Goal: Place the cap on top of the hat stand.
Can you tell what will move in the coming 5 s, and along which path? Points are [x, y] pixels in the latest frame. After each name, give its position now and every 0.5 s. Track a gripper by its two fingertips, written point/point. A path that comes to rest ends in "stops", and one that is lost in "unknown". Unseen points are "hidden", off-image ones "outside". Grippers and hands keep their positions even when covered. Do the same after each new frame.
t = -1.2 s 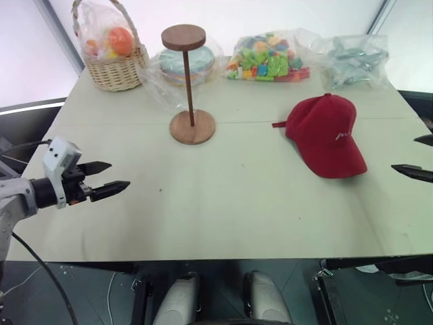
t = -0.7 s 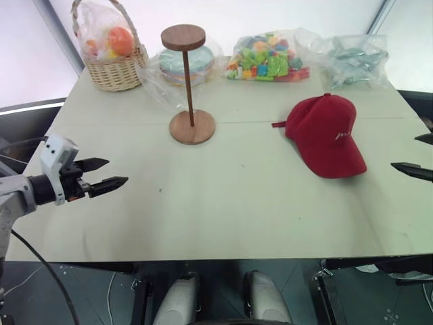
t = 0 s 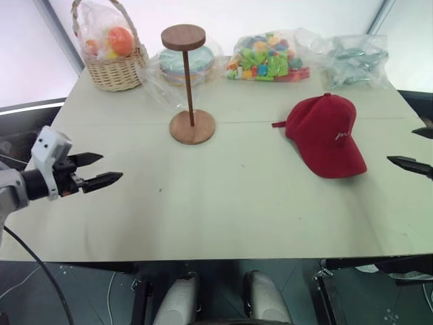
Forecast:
red baseball cap: [324, 135] [324, 135] [324, 135] [324, 135] [320, 135] [317, 131] [298, 85] [245, 3] [185, 16] [189, 13] [194, 9]
left gripper: [104, 156]/[123, 174] [144, 131]/[152, 158] [161, 131]/[167, 157] [163, 136]/[172, 159] [160, 138]/[170, 160] [152, 136]/[164, 159] [133, 118]/[146, 141] [103, 87]/[118, 109] [103, 89]/[118, 111] [104, 93]/[120, 114] [105, 97]/[122, 117]
right gripper: [411, 131]/[386, 157] [412, 127]/[387, 156] [382, 138]/[371, 168] [350, 152]/[348, 177] [331, 157]/[331, 175] [322, 157]/[323, 168] [298, 106]/[299, 111] [240, 7]/[242, 13] [174, 43]/[177, 48] [176, 36]/[179, 41] [179, 29]/[181, 35]

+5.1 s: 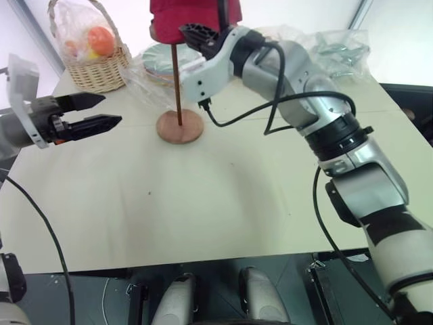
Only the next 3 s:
red baseball cap: [195, 8] [191, 21] [180, 40] [170, 58] [172, 68] [171, 71] [176, 71]
right gripper: [179, 28]/[182, 33] [177, 44]/[179, 49] [169, 66]/[172, 71] [162, 88]/[164, 93] [152, 87]/[162, 115] [160, 94]/[174, 127] [239, 69]/[217, 96]

